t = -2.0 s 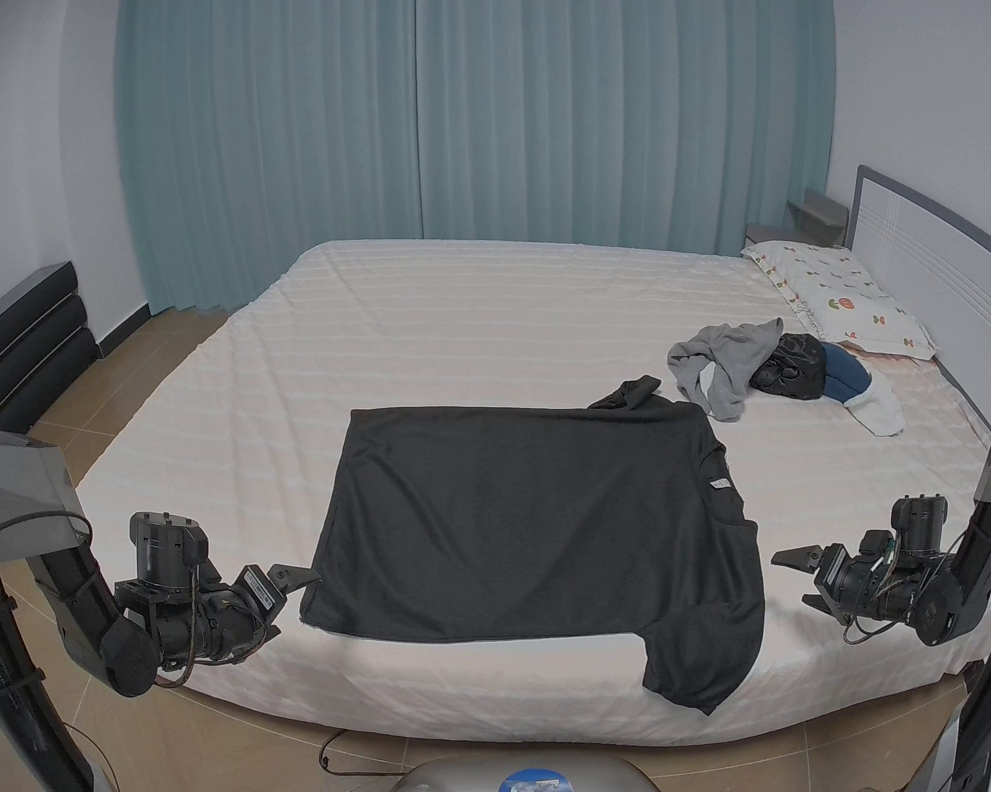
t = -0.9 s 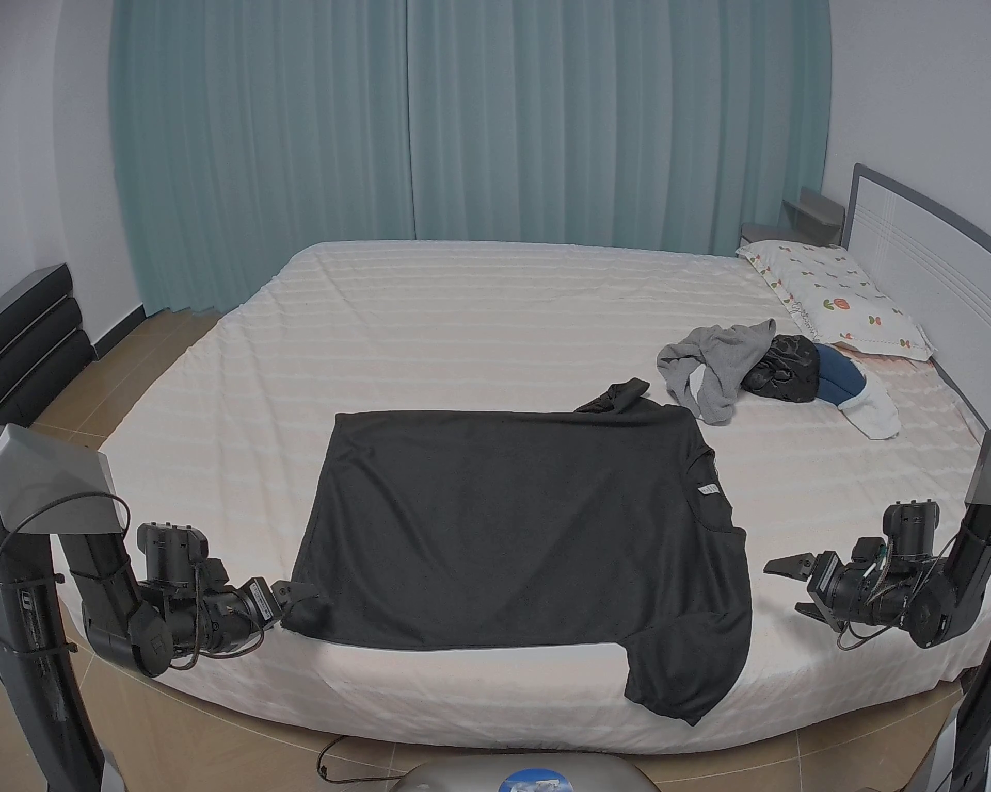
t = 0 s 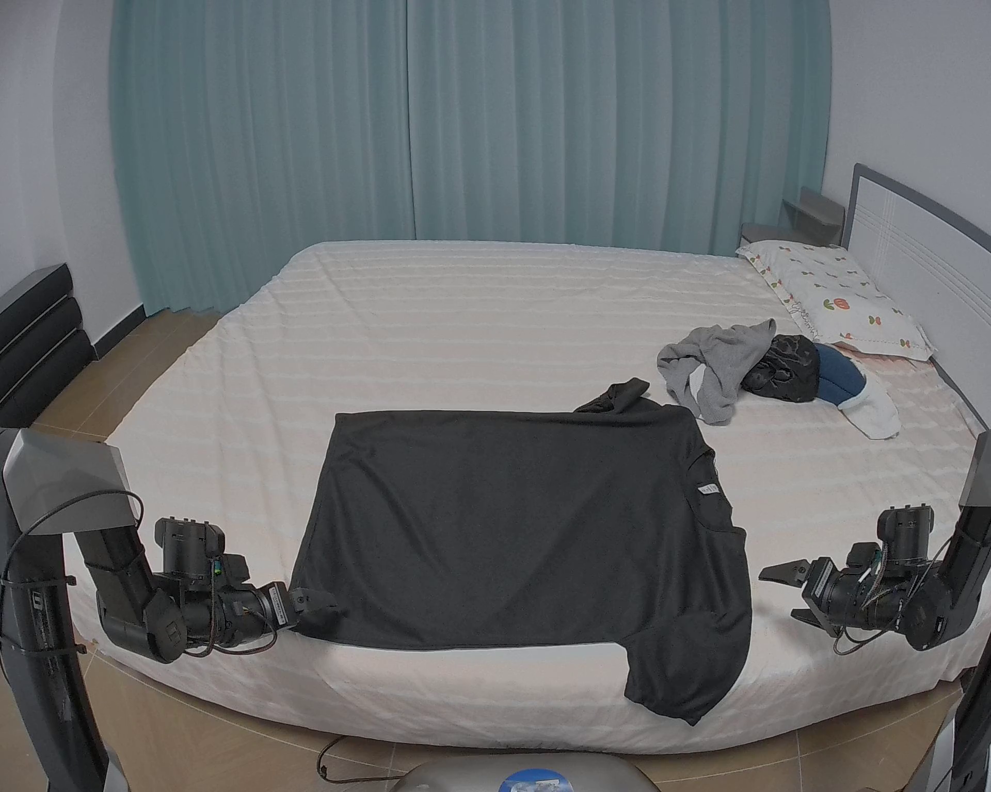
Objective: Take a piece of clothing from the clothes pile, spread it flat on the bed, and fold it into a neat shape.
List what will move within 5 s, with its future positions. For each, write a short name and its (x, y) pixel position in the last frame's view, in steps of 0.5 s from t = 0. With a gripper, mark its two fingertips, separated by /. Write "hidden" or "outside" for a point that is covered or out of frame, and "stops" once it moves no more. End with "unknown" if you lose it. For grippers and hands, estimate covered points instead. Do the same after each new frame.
robot's left gripper: (286, 618)/(332, 600) (289, 619)/(292, 617) (287, 623)/(290, 622) (286, 624)/(289, 623) (285, 625)/(289, 624) (286, 629)/(289, 628) (286, 629)/(289, 627) (286, 628)/(289, 627) (286, 628)/(289, 627) (286, 627)/(289, 626) (275, 627)/(278, 626)
robot's right gripper: (765, 568)/(796, 605) (763, 572)/(794, 608) (745, 579)/(780, 610) (717, 579)/(757, 606) (734, 581)/(745, 589) (743, 552)/(745, 554) (730, 541)/(762, 572) (721, 601)/(758, 620) (706, 614)/(743, 629) (736, 628)/(738, 629) (752, 643)/(754, 643)

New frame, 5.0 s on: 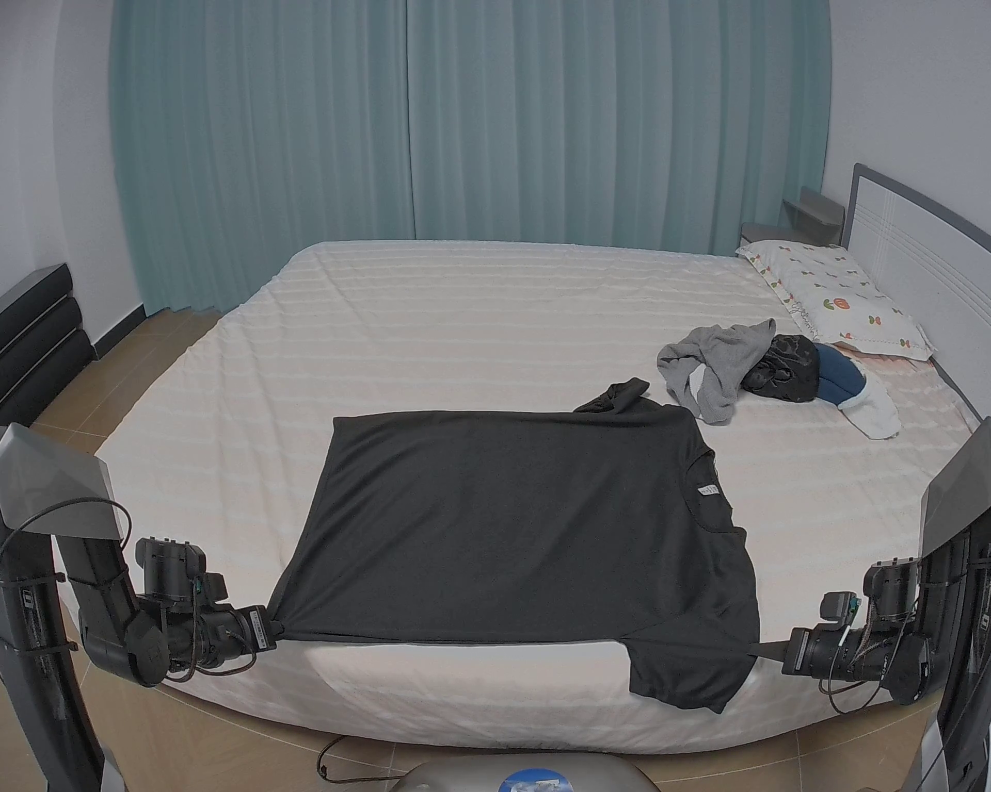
black T-shirt: (533, 537) (531, 543) (530, 557) (526, 571) (526, 580) (525, 589) (525, 583) (522, 558) stops
robot's left gripper: (275, 627)/(278, 626) (263, 640)/(267, 640) (261, 654)/(264, 655) (255, 672)/(259, 673) (246, 678)/(250, 679) (237, 690)/(241, 692) (235, 647)/(239, 648) (239, 594)/(242, 593) (233, 584)/(236, 583) (246, 573)/(249, 572) (263, 568)/(266, 566)
robot's right gripper: (752, 643)/(754, 643) (757, 645)/(759, 645) (761, 677)/(763, 677) (767, 693)/(769, 692) (774, 706)/(776, 705) (780, 715)/(783, 714) (784, 682)/(786, 681) (779, 600)/(781, 600) (780, 582)/(782, 582) (767, 570)/(769, 571) (743, 563)/(745, 564)

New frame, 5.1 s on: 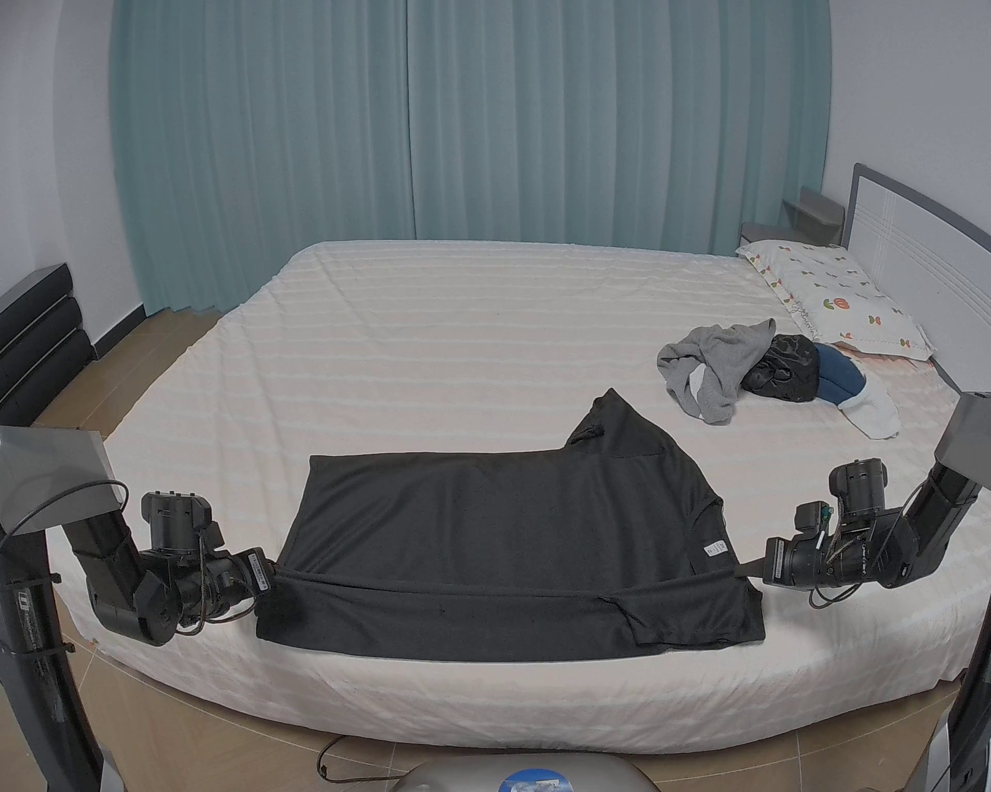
black T-shirt: (520, 554) (520, 554) (520, 554) (520, 577) (520, 585) stops
robot's left gripper: (265, 570)/(269, 569) (254, 580)/(299, 559) (231, 574)/(274, 537) (236, 570)/(274, 529) (245, 583)/(285, 546) (256, 606)/(297, 570) (267, 595)/(270, 592) (261, 601)/(263, 599) stops
robot's right gripper: (739, 564)/(741, 565) (719, 563)/(748, 574) (715, 554)/(751, 576) (717, 549)/(751, 577) (716, 552)/(750, 580) (716, 554)/(750, 581) (716, 556)/(750, 582) (711, 559)/(746, 585) (703, 577)/(740, 597) (704, 579)/(741, 595) (702, 587)/(738, 599)

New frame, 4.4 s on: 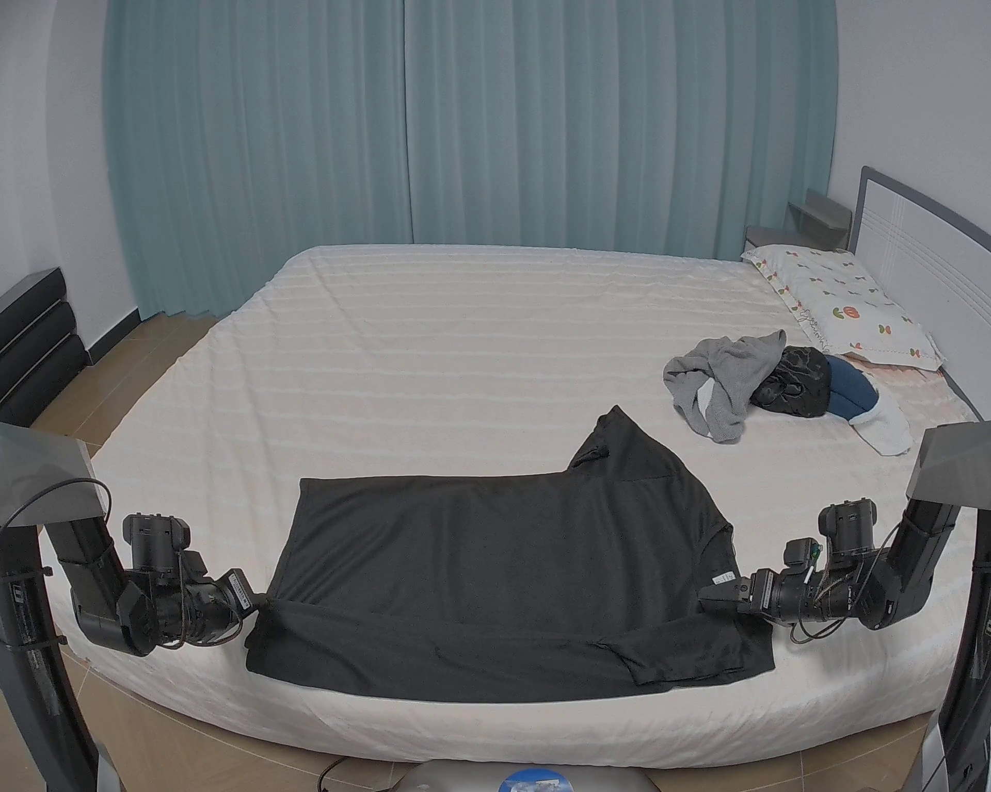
black T-shirt: (520, 586) (520, 586) (520, 586) (520, 586) (519, 582) (519, 579) (519, 579) (520, 579) (520, 579) (520, 589) (520, 606)
robot's left gripper: (262, 603)/(265, 601) (262, 602)/(264, 600) (262, 602)/(264, 600) (258, 599)/(260, 597) (249, 586)/(252, 584) (246, 577)/(249, 575) (254, 578)/(257, 576) (262, 589)/(266, 586) (243, 603)/(288, 573) (239, 599)/(284, 568) (237, 594)/(279, 558)
robot's right gripper: (702, 587)/(740, 603) (706, 581)/(742, 594) (713, 601)/(724, 605) (728, 592)/(729, 592) (747, 566)/(749, 566) (753, 565)/(754, 566) (742, 570)/(744, 570) (731, 575)/(733, 576) (715, 572)/(745, 585) stops

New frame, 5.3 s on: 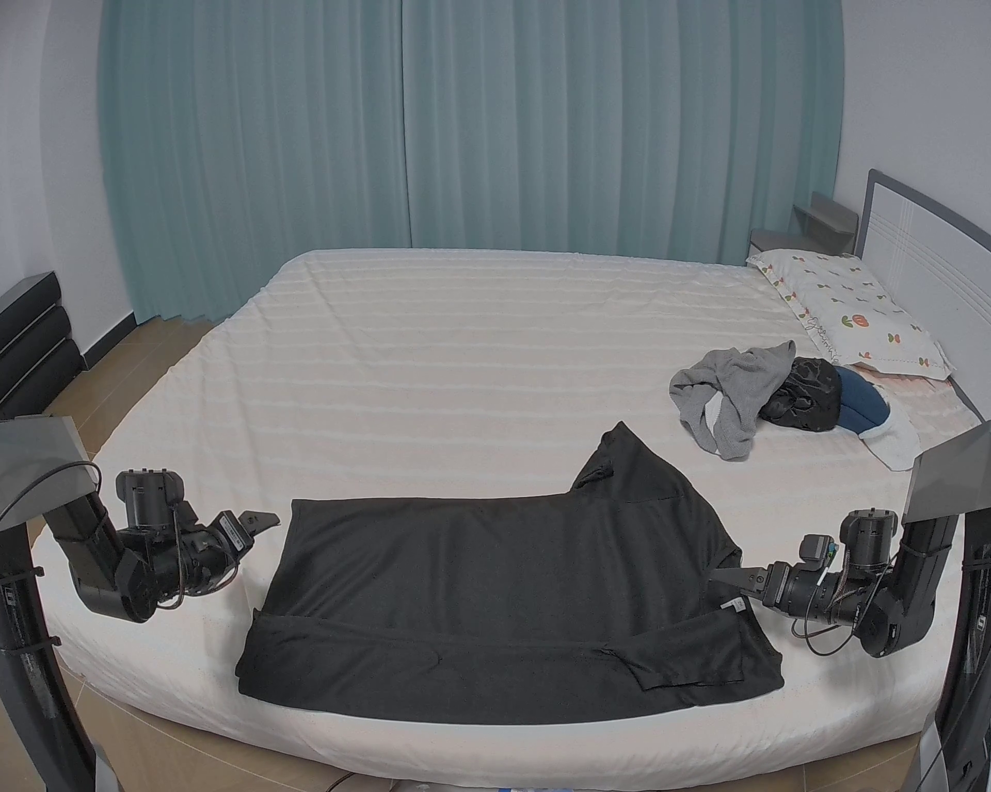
robot's left gripper: (237, 560)/(276, 520) (253, 506)/(290, 468) (280, 509)/(315, 473) (306, 497)/(309, 494) (289, 488)/(291, 486) (280, 476)/(282, 474) (280, 481)/(282, 479) (280, 486)/(282, 484) (278, 483)/(280, 481) (265, 472)/(267, 470) (252, 463)/(254, 461)
robot's right gripper: (716, 567)/(745, 583) (717, 563)/(746, 581) (717, 559)/(745, 580) (716, 559)/(744, 579) (719, 534)/(753, 555) (693, 497)/(734, 519) (664, 450)/(708, 473) (658, 454)/(699, 477) (687, 464)/(689, 465) (703, 441)/(705, 442) (715, 439)/(717, 441)

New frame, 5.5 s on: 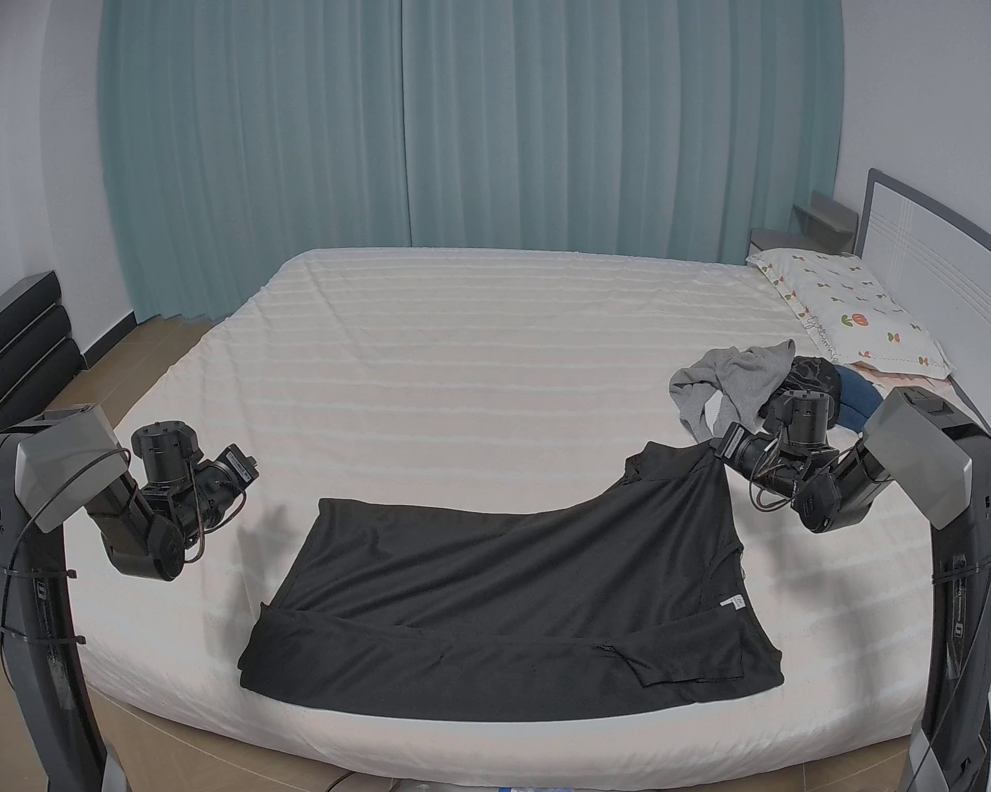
black T-shirt: (526, 605) (526, 606) (526, 606) (526, 606) (523, 604) (519, 600) (509, 586) (506, 582) (508, 582) (509, 591) (509, 597)
robot's left gripper: (251, 464)/(253, 462) (277, 486)/(310, 454) (320, 494)/(356, 456) (313, 505)/(351, 470) (330, 495)/(335, 490) (302, 483)/(305, 481) (278, 457)/(280, 454) (266, 454)/(268, 452) (268, 454)/(270, 451) (266, 470)/(268, 468) (263, 491)/(265, 489)
robot's right gripper: (718, 437)/(720, 438) (711, 454)/(713, 455) (709, 457)/(711, 458) (708, 456)/(710, 458) (706, 452)/(709, 454) (708, 448)/(710, 450) (703, 432)/(705, 433) (704, 432)/(706, 433) (710, 427)/(712, 429) (712, 442)/(714, 443) (718, 469)/(720, 471)

